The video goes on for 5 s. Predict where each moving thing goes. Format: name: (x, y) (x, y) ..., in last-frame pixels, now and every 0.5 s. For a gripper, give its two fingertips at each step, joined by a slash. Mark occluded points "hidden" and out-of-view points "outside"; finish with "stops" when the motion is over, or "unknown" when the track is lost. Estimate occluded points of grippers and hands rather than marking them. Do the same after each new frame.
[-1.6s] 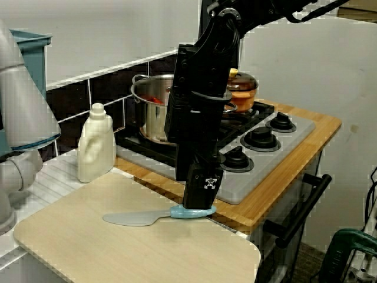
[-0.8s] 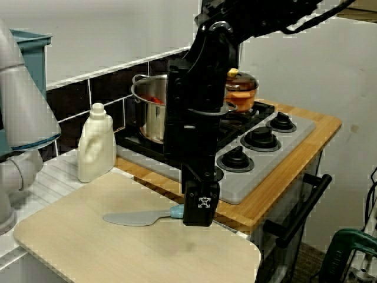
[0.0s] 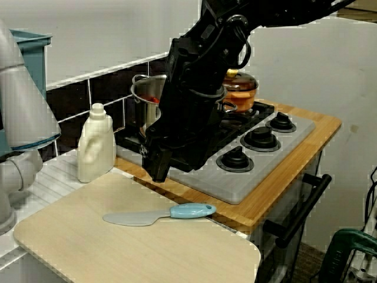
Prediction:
black robot gripper: (158, 180)/(196, 169) (158, 152)/(201, 151) (156, 130)/(204, 135) (153, 117)/(204, 125) (149, 104)/(197, 113) (141, 95)/(187, 104) (124, 94)/(168, 103) (107, 94)/(150, 103) (96, 96)/(138, 104) (93, 101)/(137, 109) (91, 107)/(135, 114)

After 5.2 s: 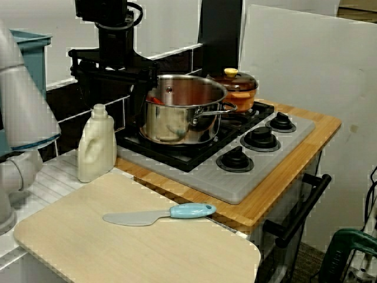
cream plastic bottle: (97, 146) (97, 146) (96, 147) (93, 147) (81, 153) (67, 159) (58, 165) (55, 169) (55, 175) (56, 182) (56, 186)
black robot gripper: (90, 109)/(134, 116) (86, 121)/(131, 128) (82, 130)/(126, 137) (75, 133)/(118, 141) (77, 141)/(109, 146) (81, 150)/(100, 152) (83, 159)/(102, 156) (82, 170)/(121, 159) (86, 178)/(129, 164) (92, 185)/(135, 169) (106, 189)/(149, 170)

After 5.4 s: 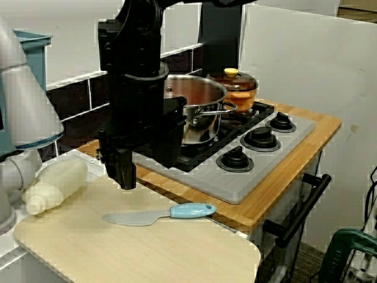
black robot gripper: (128, 188)/(168, 167) (153, 190)/(175, 167) (178, 191)/(182, 167) (194, 199)/(189, 174) (203, 210)/(196, 185) (200, 211)/(195, 190) (197, 212)/(194, 195) (193, 213)/(193, 201) (196, 223)/(193, 204) (196, 228)/(193, 205) (194, 228)/(191, 204)

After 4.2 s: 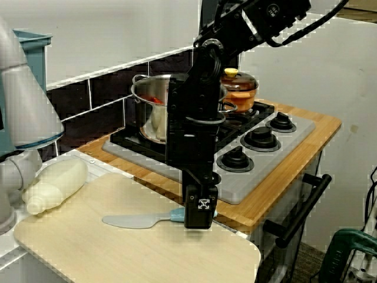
toy knife with blue handle: (160, 218) (160, 218) (160, 218) (160, 218) (160, 217) (161, 214) (164, 204) (171, 182) (178, 160) (184, 136) (198, 113)
black robot gripper: (198, 228)/(194, 205) (195, 228)/(192, 205) (193, 228)/(190, 204) (191, 229)/(189, 207) (190, 228)/(189, 210) (189, 222)/(188, 210) (191, 210)/(190, 201) (197, 187)/(195, 179) (203, 165)/(200, 157) (209, 140)/(206, 133) (222, 116)/(219, 110)

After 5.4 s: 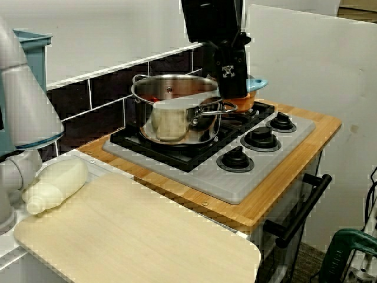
toy knife with blue handle: (210, 96) (219, 80) (228, 65) (233, 61) (232, 65) (227, 68) (223, 72) (223, 76) (232, 75) (257, 66) (242, 72)
black robot gripper: (234, 97)/(232, 92) (242, 82)/(239, 77) (250, 66)/(247, 62) (253, 61)/(249, 57) (250, 64)/(246, 60) (244, 68)/(241, 63) (238, 71)/(235, 67) (237, 74)/(234, 70) (247, 74)/(244, 69) (273, 66)/(269, 62) (258, 71)/(255, 67)

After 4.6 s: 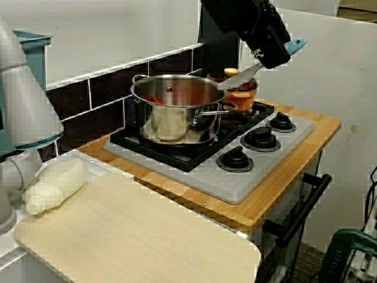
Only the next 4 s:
toy knife with blue handle: (262, 65) (238, 74) (214, 84) (203, 90) (201, 95) (199, 99) (203, 96) (209, 92) (214, 87)
black robot gripper: (278, 64)/(274, 60) (253, 73)/(250, 68) (228, 81)/(226, 77) (217, 88)/(215, 83) (216, 92)/(213, 87) (214, 96)/(211, 91) (217, 94)/(215, 89) (223, 89)/(220, 84) (228, 85)/(225, 80)

